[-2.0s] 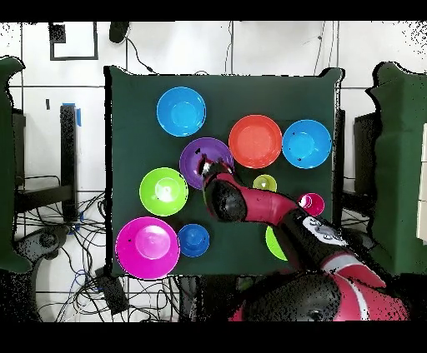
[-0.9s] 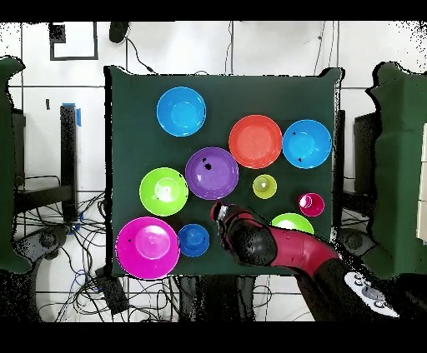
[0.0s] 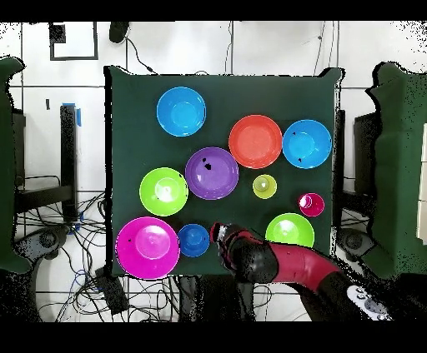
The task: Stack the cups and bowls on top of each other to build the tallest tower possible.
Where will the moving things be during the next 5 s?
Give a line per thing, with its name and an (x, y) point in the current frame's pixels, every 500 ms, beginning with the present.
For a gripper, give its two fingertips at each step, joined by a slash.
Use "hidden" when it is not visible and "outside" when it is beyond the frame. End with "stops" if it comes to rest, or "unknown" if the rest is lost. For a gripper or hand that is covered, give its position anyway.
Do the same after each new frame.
gripper: (218, 222)/(230, 225) (222, 246)/(234, 249) (215, 249)/(227, 251) (211, 247)/(224, 249) (205, 245)/(218, 246) (200, 250)/(212, 250) (202, 257)/(214, 257) (212, 261)/(224, 262) (217, 255)/(229, 257) (216, 249)/(228, 251) (218, 245)/(229, 247)

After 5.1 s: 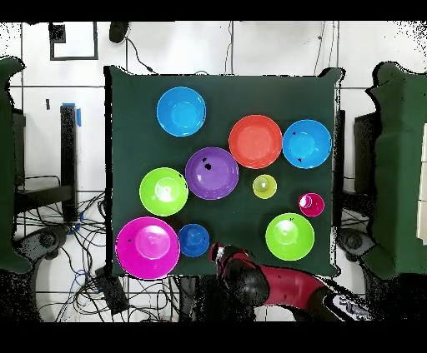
gripper: (218, 243)/(230, 245) (217, 239)/(229, 241) (214, 236)/(225, 238) (208, 234)/(220, 236) (202, 235)/(214, 237) (199, 236)/(210, 238) (198, 237)/(210, 238) (196, 238)/(207, 240) (196, 241)/(207, 243) stops

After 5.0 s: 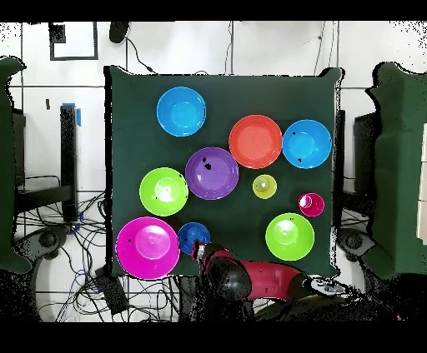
dark blue cup: (194, 238) (194, 238) (194, 238) (194, 238) (194, 238) (194, 238) (194, 238) (194, 238) (194, 238) (193, 239) (187, 246)
large magenta bowl: (147, 248) (147, 248) (147, 248) (147, 248) (147, 248) (147, 248) (147, 248) (147, 248) (147, 248) (146, 249) (138, 254)
gripper: (198, 240)/(210, 242) (199, 242)/(211, 243) (198, 246)/(210, 247) (199, 250)/(210, 251) (201, 252)/(213, 254) (203, 247)/(215, 249) (206, 241)/(218, 245) (206, 241)/(218, 244) (200, 246)/(211, 249) (198, 251)/(204, 252) (202, 251)/(202, 251)

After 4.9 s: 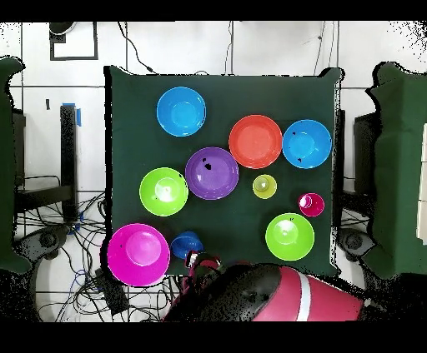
dark blue cup: (187, 246) (188, 245) (191, 245) (194, 245) (197, 244) (198, 244) (199, 244) (206, 244) (209, 244) (211, 241) (215, 235)
gripper: (202, 251)/(202, 251) (203, 251)/(203, 251) (205, 251)/(205, 251) (209, 250)/(209, 250) (212, 249)/(212, 249) (213, 249)/(213, 249) (214, 249)/(214, 249) (220, 249)/(220, 249) (223, 250)/(223, 250) (225, 247)/(225, 247) (229, 240)/(229, 240)

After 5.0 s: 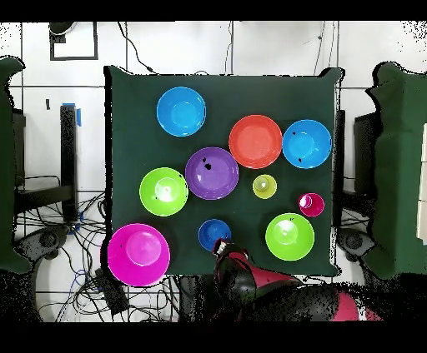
dark blue cup: (215, 235) (218, 232) (218, 230) (221, 230) (224, 230) (225, 230) (226, 230) (226, 229) stops
gripper: (230, 239)/(230, 239) (232, 236)/(232, 236) (233, 234)/(233, 234) (236, 236)/(236, 236) (240, 235)/(240, 235) (240, 235)/(240, 235) (240, 234)/(240, 234) (241, 233)/(241, 233) stops

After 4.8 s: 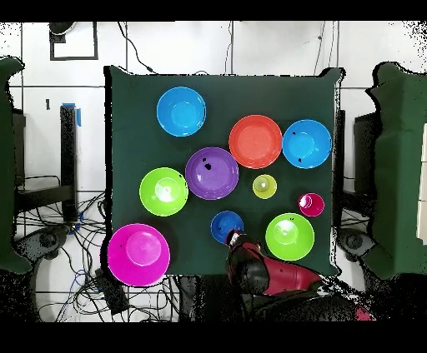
gripper: (242, 231)/(242, 231) (243, 230)/(243, 230) (244, 228)/(246, 229) (242, 223)/(253, 229) (245, 221)/(256, 227) (256, 215)/(266, 221) (261, 218)/(272, 224) (261, 223)/(272, 228) (258, 227)/(270, 232) stops

